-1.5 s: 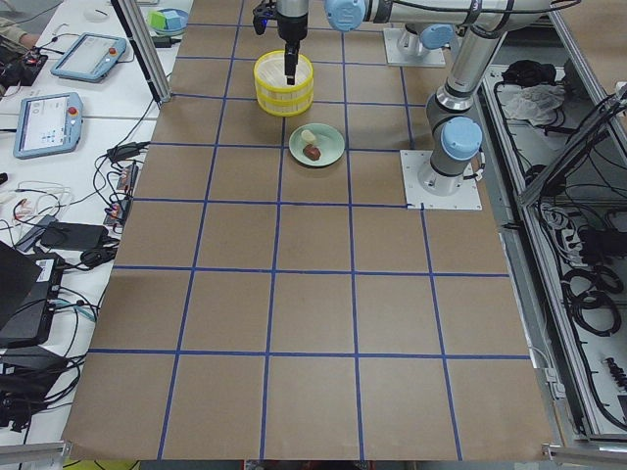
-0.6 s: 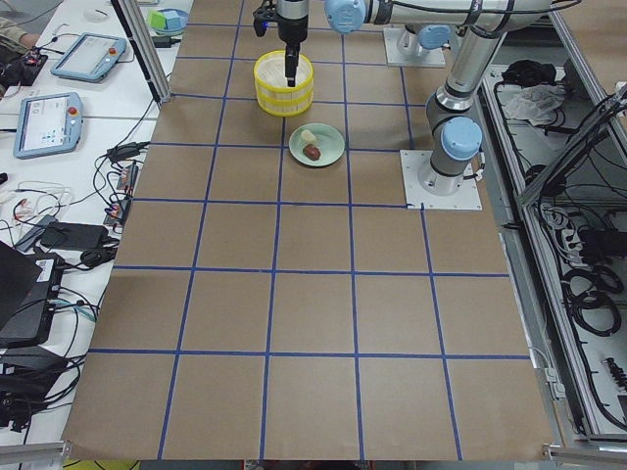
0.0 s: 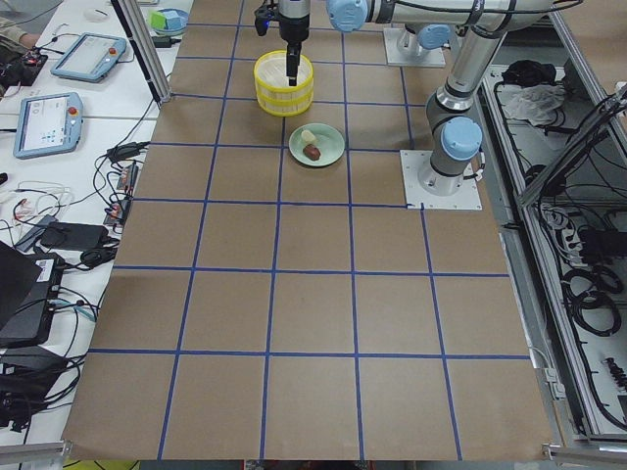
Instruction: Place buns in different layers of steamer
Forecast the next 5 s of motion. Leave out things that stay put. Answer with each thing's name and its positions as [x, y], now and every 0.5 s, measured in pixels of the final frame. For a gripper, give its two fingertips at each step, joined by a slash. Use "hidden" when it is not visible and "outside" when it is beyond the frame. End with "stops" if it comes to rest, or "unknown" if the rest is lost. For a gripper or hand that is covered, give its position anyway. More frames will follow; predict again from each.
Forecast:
white bun: [308, 136] [308, 136] [308, 136] [308, 136] [308, 136] [308, 136] [308, 136] [307, 136] [303, 137] [300, 138] [295, 133]
yellow steamer layer: [283, 76] [283, 76] [283, 76] [283, 76] [283, 76] [283, 76] [283, 76] [285, 71] [290, 52] [295, 34] [299, 19]
robot's left gripper: [293, 86]/[296, 68] [298, 88]/[300, 69] [307, 105]/[308, 86] [315, 120]/[317, 101] [311, 132]/[318, 112] [303, 139]/[313, 119] [299, 139]/[311, 120] [296, 144]/[309, 127] [297, 145]/[309, 130] [300, 143]/[304, 138] [291, 132]/[292, 131]
robot's right gripper: outside outside outside [281, 16]/[285, 2] [283, 45]/[287, 31] [285, 57]/[288, 44] [287, 58]/[288, 54] [288, 54]/[288, 53] [293, 36]/[294, 34] [297, 10]/[297, 8] outside

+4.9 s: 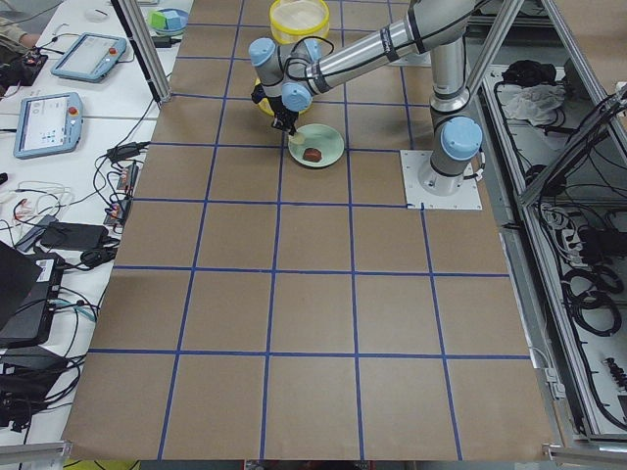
white bun: [297, 138] [288, 114] [280, 90] [275, 77] hidden hidden hidden hidden hidden hidden hidden
yellow steamer layer: [299, 20] [300, 17] [300, 15] [300, 14] [299, 15] [298, 15] [292, 31] [279, 69] [280, 73] stops
robot's left gripper: [293, 135]/[294, 134] [281, 116]/[281, 115] [270, 85]/[270, 84] [274, 70]/[274, 69] [271, 75]/[277, 65] [272, 95]/[282, 78] [284, 122]/[289, 103] [306, 142]/[312, 123] [311, 154]/[317, 135] [314, 161]/[320, 141] [315, 162]/[320, 144]
robot's right gripper: [298, 0]/outside outside outside [300, 0]/outside [299, 0]/outside outside [294, 13]/[294, 12] [285, 46]/[286, 45] [286, 53]/[287, 52] stops

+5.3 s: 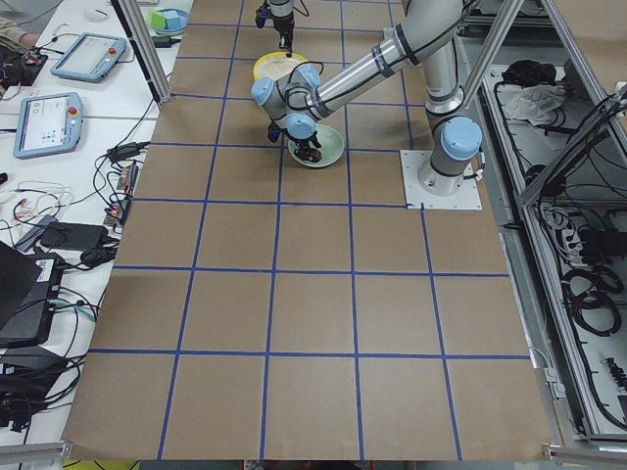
brown bun: [312, 155] [303, 142] [294, 129] [291, 115] [289, 100] [287, 86] [284, 76] [280, 65] [278, 58] [282, 66] [285, 70]
robot's left gripper: [315, 162]/[320, 146] [310, 149]/[311, 144] [298, 133]/[299, 130] [293, 121]/[294, 119] [293, 104]/[293, 102] [291, 89]/[292, 87] [286, 76]/[286, 73] [279, 63]/[279, 60] [282, 62]/[281, 60] [283, 68]/[280, 51] [285, 71]/[280, 51]
robot's right gripper: [289, 58]/[290, 56] [288, 55]/[288, 54] [287, 55]/[288, 53] [288, 55]/[288, 54] [289, 57]/[289, 55] [289, 56]/[290, 53] [291, 14]/[295, 1] outside outside outside outside

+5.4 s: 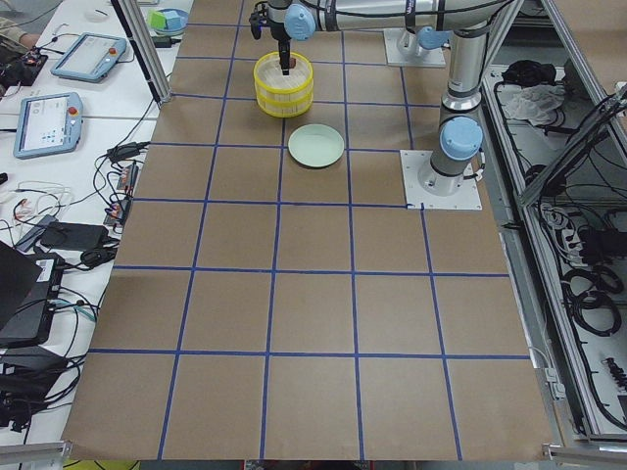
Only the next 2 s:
robot's left gripper: [286, 75]/[285, 57] [284, 79]/[286, 62] [294, 75]/[295, 57] [301, 69]/[302, 50] [308, 72]/[309, 51]

